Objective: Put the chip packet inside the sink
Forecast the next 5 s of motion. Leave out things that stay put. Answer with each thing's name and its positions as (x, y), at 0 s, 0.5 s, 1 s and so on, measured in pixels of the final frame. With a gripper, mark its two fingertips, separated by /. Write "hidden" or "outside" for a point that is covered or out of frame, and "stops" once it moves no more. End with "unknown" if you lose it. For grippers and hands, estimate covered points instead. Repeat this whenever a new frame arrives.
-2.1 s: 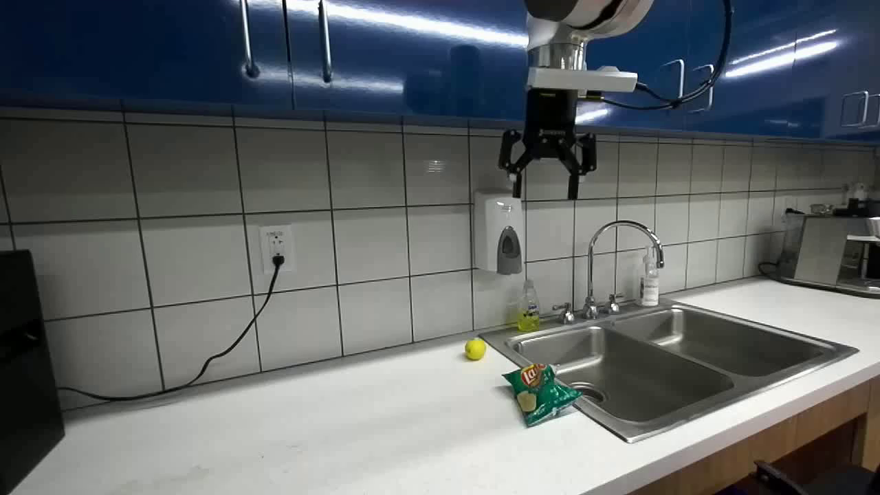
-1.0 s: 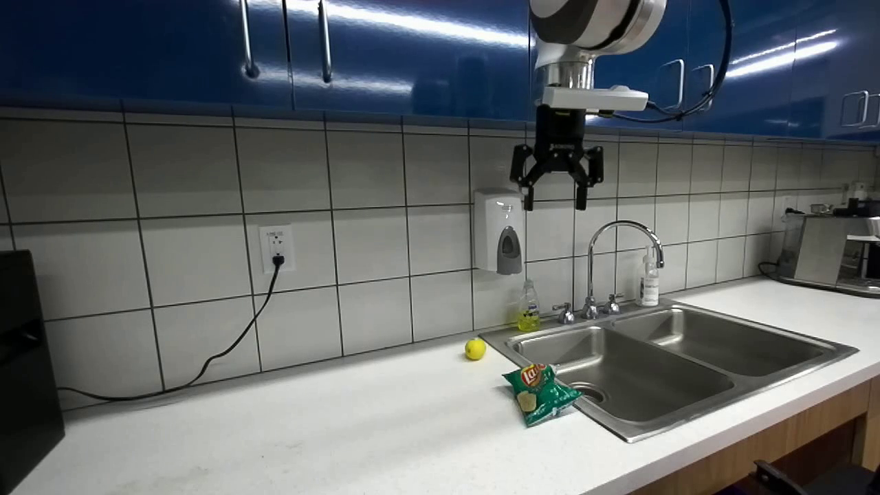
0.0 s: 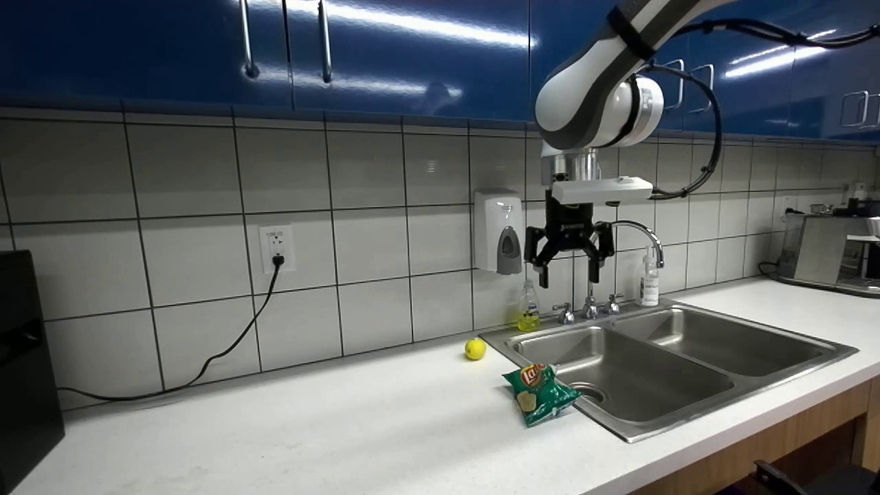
gripper: (591, 281)/(546, 287) (578, 318)/(535, 325) (570, 338)/(529, 346) (567, 348)/(527, 356) (566, 358)/(528, 366) (567, 366)/(529, 374) (569, 372)/(531, 380) (564, 378)/(536, 384) (552, 382)/(546, 383) (546, 378)/(546, 379) (539, 369)/(539, 369)

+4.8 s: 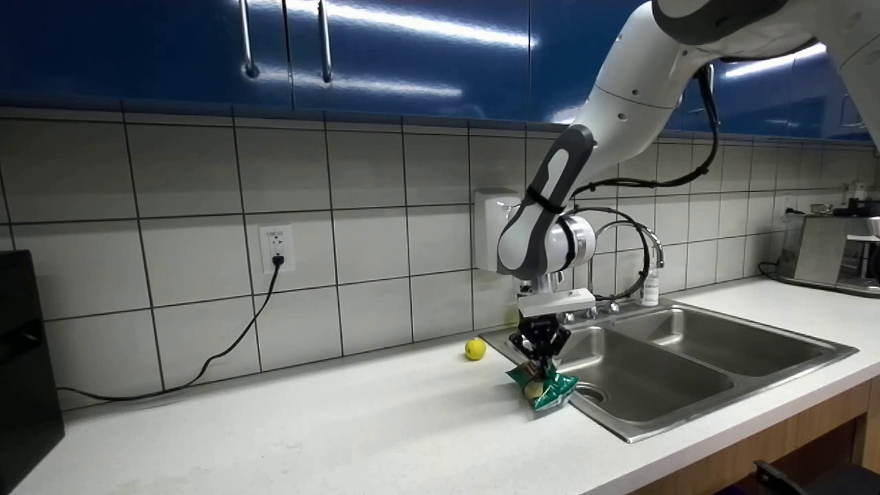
green chip packet: (542, 384) (529, 363) (531, 352) (546, 345) (573, 338) (601, 338) (619, 353) (622, 379) (625, 397) (628, 403) (628, 404)
gripper: (544, 375)/(543, 375) (531, 355)/(531, 355) (529, 342)/(528, 342) (545, 337)/(544, 337) (574, 331)/(573, 331) (602, 327)/(601, 327) (618, 346)/(618, 346) (619, 373)/(619, 373) (622, 392)/(622, 392) (627, 398)/(619, 398) (630, 388)/(600, 387)

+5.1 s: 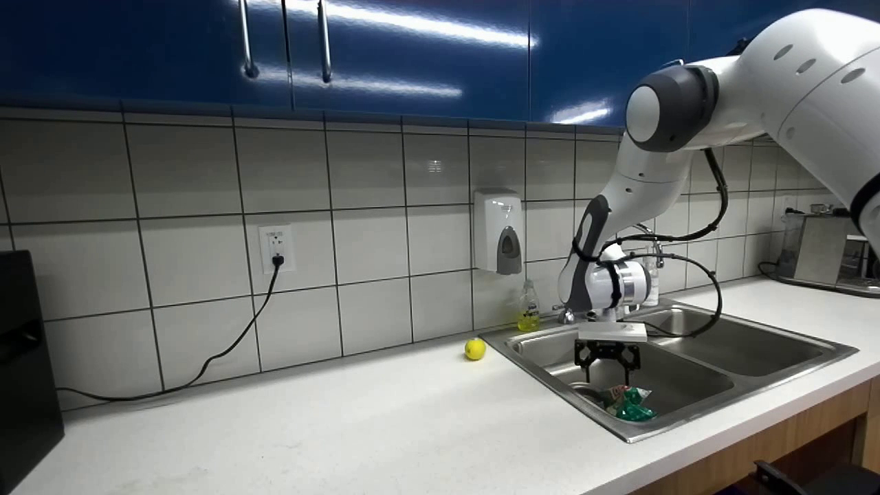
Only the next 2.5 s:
gripper: (625, 383)/(590, 382) (606, 367)/(571, 365) (606, 353)/(571, 353) (616, 348)/(578, 347) (637, 350)/(596, 352) (662, 349)/(617, 353)

